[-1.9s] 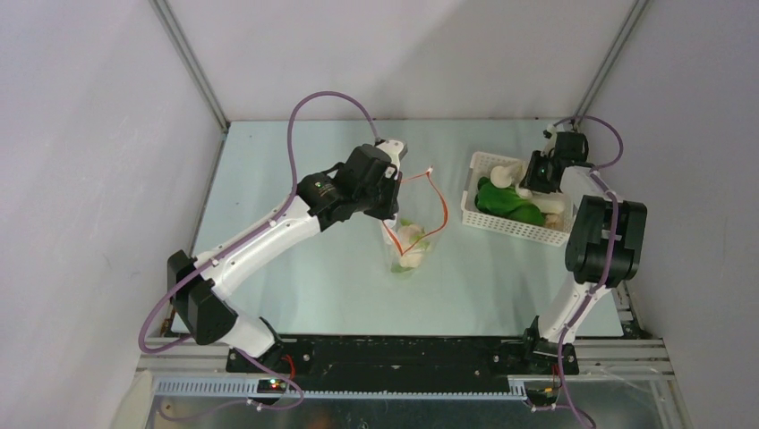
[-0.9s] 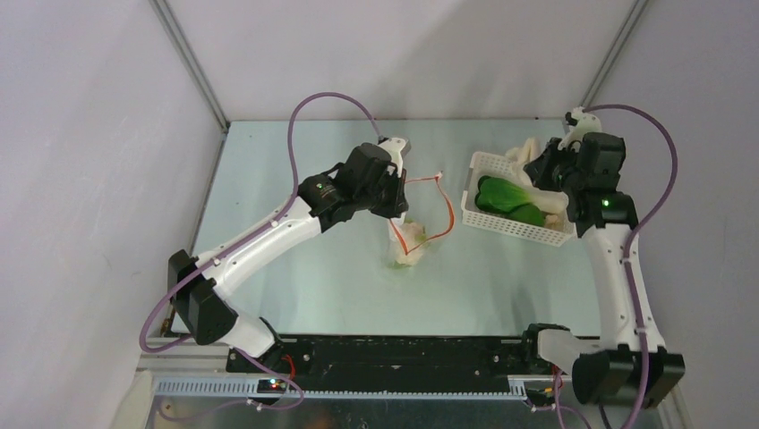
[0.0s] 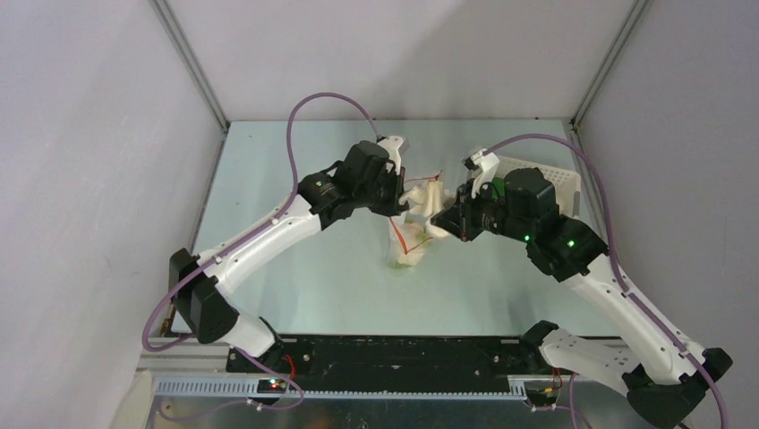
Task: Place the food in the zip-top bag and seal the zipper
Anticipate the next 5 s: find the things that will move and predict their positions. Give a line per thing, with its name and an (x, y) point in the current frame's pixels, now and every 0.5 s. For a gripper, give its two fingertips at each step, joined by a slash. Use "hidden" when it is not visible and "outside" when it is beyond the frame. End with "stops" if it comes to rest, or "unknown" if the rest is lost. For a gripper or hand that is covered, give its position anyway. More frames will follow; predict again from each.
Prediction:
clear zip-top bag with orange zipper: (417, 220) (417, 219) (417, 219) (416, 220) (420, 222) (419, 223) (416, 226) (413, 229) (417, 240) stops
cream mushroom cluster: (428, 204) (434, 214) (436, 219) (443, 220) (441, 200) (442, 212) (422, 230) (414, 237) (416, 241) (417, 235) (417, 229)
white cauliflower with green leaves: (408, 245) (408, 245) (408, 245) (408, 245) (409, 247) (409, 249) (407, 252) (405, 258) (409, 273) stops
robot's left gripper: (409, 207)/(409, 207) (408, 207)/(408, 207) (408, 207)/(408, 207) (407, 214)/(407, 214) (414, 219)/(414, 219) (411, 217)/(411, 217) (412, 218)/(412, 218) stops
robot's right gripper: (435, 218)/(435, 218) (445, 229)/(446, 229) (453, 236)/(453, 235) (461, 231)/(462, 231) (452, 198)/(452, 198) (468, 213)/(469, 213) (423, 238)/(424, 238) (419, 224)/(420, 224) (409, 227)/(432, 222) (436, 207)/(470, 199) (488, 199)/(520, 188)

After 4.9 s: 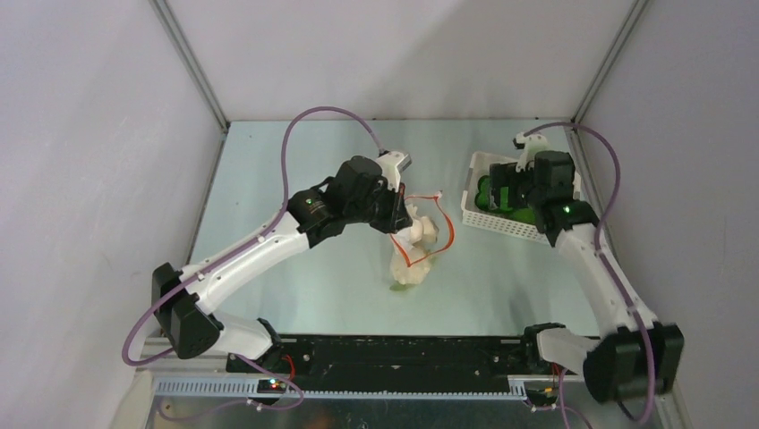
green bok choy: (516, 198) (515, 200) (515, 199) (515, 199) (522, 203) (526, 207) (524, 204) (521, 192) (517, 170) (482, 167) (460, 172)
small beige garlic bulb: hidden (553, 220) (553, 220) (553, 220) (558, 225) hidden hidden (563, 232) hidden hidden hidden
robot's right gripper: (488, 192)/(523, 186) (493, 198)/(519, 181) (494, 192)/(517, 178) (494, 192)/(512, 181) (504, 199)/(522, 189) (509, 205)/(527, 195) (518, 199)/(518, 199) (521, 183)/(522, 183) (532, 164)/(532, 164) (490, 158)/(490, 158) (431, 173)/(431, 173)

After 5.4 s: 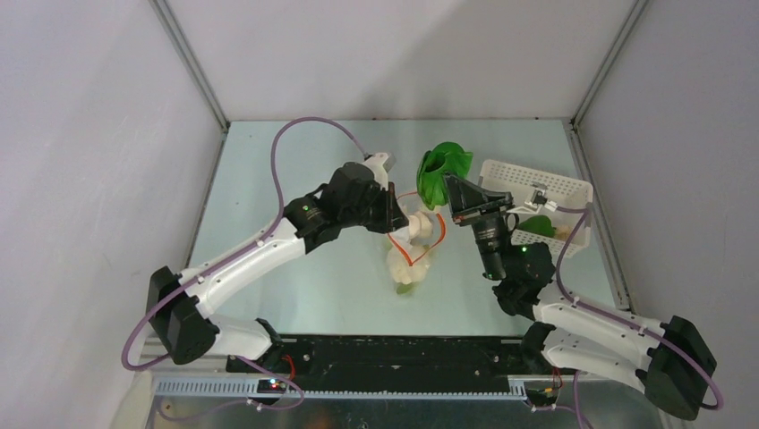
clear zip-top bag with orange zipper: (414, 238) (413, 239) (412, 239) (412, 242) (411, 243) (404, 244) (395, 253) (393, 256) (390, 258) stops
cream mushroom cluster: (414, 228) (416, 230) (415, 231) (410, 243) (406, 255) (404, 263) (404, 277) (404, 284) stops
green bok choy: (442, 177) (444, 192) (439, 198) (421, 212) (417, 222) (402, 220) (400, 234) (399, 243) (394, 252) (393, 248) (400, 249)
white cauliflower with green leaves: (408, 268) (408, 268) (407, 269) (406, 272) (402, 273) (397, 276) (385, 281) (380, 283) (377, 285) stops
robot's left gripper: (407, 222)/(407, 222) (407, 222)/(407, 222) (404, 222)/(404, 222) (405, 224)/(405, 224) (404, 222)/(404, 222) (393, 221)/(393, 221) (390, 218)/(390, 218) (391, 226)/(391, 226) stops
robot's right gripper: (446, 170)/(446, 170) (446, 188)/(446, 188) (442, 194)/(442, 194) (422, 208)/(422, 208) (423, 223)/(423, 223) (408, 220)/(408, 220) (409, 233)/(409, 233) (400, 244)/(400, 244) (390, 252)/(390, 252) (393, 242)/(393, 242) (404, 245)/(404, 245)

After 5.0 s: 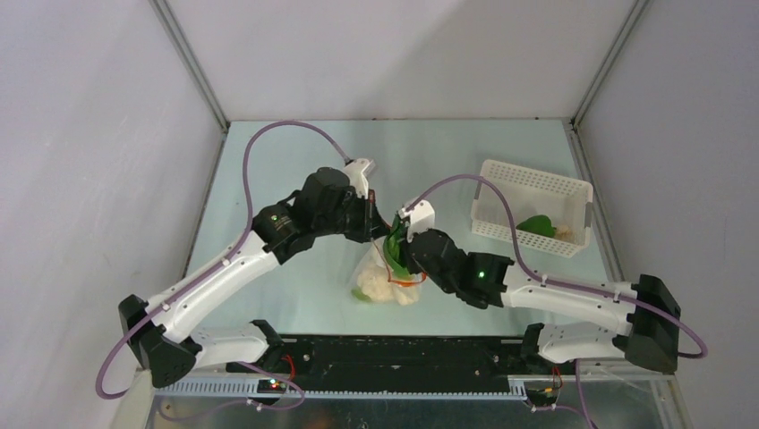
clear zip-top bag with orange zipper: (387, 261) (380, 245) (389, 251) (389, 247) (391, 246) (385, 240) (383, 233) (388, 245) (400, 244) (409, 243) (412, 245)
cream mushroom cluster: (402, 288) (383, 250) (396, 273) (398, 270) (398, 268) (389, 258) (384, 249) (393, 264) (405, 269) (412, 271) (412, 272)
green bok choy: (400, 249) (400, 256) (406, 246) (409, 239) (410, 235) (402, 238) (400, 234) (407, 232) (404, 227) (410, 223) (417, 221)
white cauliflower with green leaves: (372, 284) (362, 245) (373, 264) (374, 256) (376, 254) (371, 243) (369, 234) (371, 254) (391, 267) (400, 274) (401, 275)
robot's left gripper: (388, 229)/(388, 229) (400, 221)/(400, 221) (402, 219)/(402, 219) (403, 215)/(403, 215) (402, 211)/(402, 211) (402, 215)/(402, 215) (402, 213)/(402, 213) (398, 213)/(398, 213) (393, 214)/(393, 214) (388, 208)/(397, 208) (363, 205)/(391, 207)
robot's right gripper: (404, 244)/(404, 244) (403, 255)/(424, 241) (410, 241)/(436, 229) (430, 224)/(459, 216) (432, 253)/(457, 248) (407, 255)/(431, 247) (402, 245)/(426, 241) (412, 245)/(420, 245) (428, 240)/(428, 240) (428, 236)/(428, 236) (432, 234)/(432, 234)

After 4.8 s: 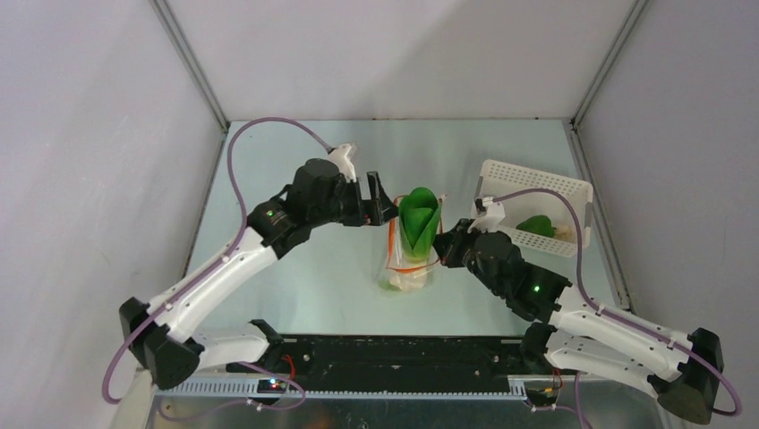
clear zip-top bag with orange zipper: (413, 243) (409, 250) (410, 250) (411, 250) (412, 250) (414, 250) (416, 256) (417, 262) (446, 273) (445, 274) (433, 270)
cream mushroom cluster: (414, 271) (408, 273) (405, 274) (402, 275) (399, 275) (396, 274) (400, 286) (406, 300) (448, 301) (452, 305) (442, 305)
green bok choy: (419, 223) (413, 216) (416, 217) (419, 218) (421, 219) (423, 220) (421, 230) (419, 242) (425, 254) (422, 260) (420, 261)
white cauliflower with green leaves: (401, 274) (402, 278) (404, 278) (405, 278) (406, 277) (408, 277) (411, 286) (416, 295) (469, 291) (471, 293) (453, 293)
robot's left gripper: (371, 210)/(398, 210) (376, 207)/(399, 214) (392, 203)/(415, 210) (404, 205)/(425, 213) (410, 207)/(426, 214) (419, 204)/(434, 211) (432, 215)/(432, 215) (425, 238)/(425, 238) (422, 244)/(422, 244) (429, 247)/(431, 249) (431, 249)/(441, 256)

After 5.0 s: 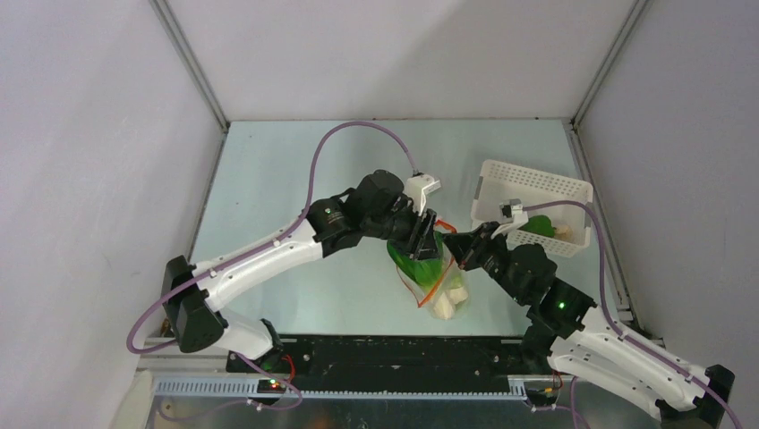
clear zip-top bag with orange zipper: (433, 270) (435, 266) (436, 264) (436, 265) (435, 265) (435, 265) (433, 261) (432, 256) (431, 252) (429, 255) (427, 269)
cream mushroom cluster: (442, 305) (437, 300) (435, 299) (435, 299) (435, 300) (435, 301) (437, 296) (439, 292) (439, 292) (434, 295) (427, 307)
green bok choy: (420, 261) (419, 248) (419, 244) (423, 245) (425, 246) (422, 247) (422, 243) (427, 237) (427, 236) (425, 240) (421, 251)
white cauliflower with green leaves: (453, 293) (451, 292) (451, 292) (451, 292) (452, 292) (452, 293) (452, 292) (452, 290) (449, 287) (445, 290) (440, 303)
robot's left gripper: (432, 249)/(440, 256) (409, 232)/(431, 252) (353, 244)/(380, 245) (368, 242)/(394, 238) (396, 238)/(417, 239) (400, 245)/(409, 246) (410, 246)/(410, 246) (408, 240)/(408, 240) (413, 240)/(413, 240) (409, 240)/(409, 240) (405, 245)/(405, 245)
robot's right gripper: (443, 234)/(443, 234) (447, 233)/(447, 233) (450, 234)/(450, 234) (448, 235)/(448, 235) (444, 236)/(444, 236) (444, 237)/(444, 237) (443, 238)/(452, 236) (435, 232)/(456, 223) (416, 234)/(438, 227) (427, 235)/(427, 235) (412, 246)/(412, 246)

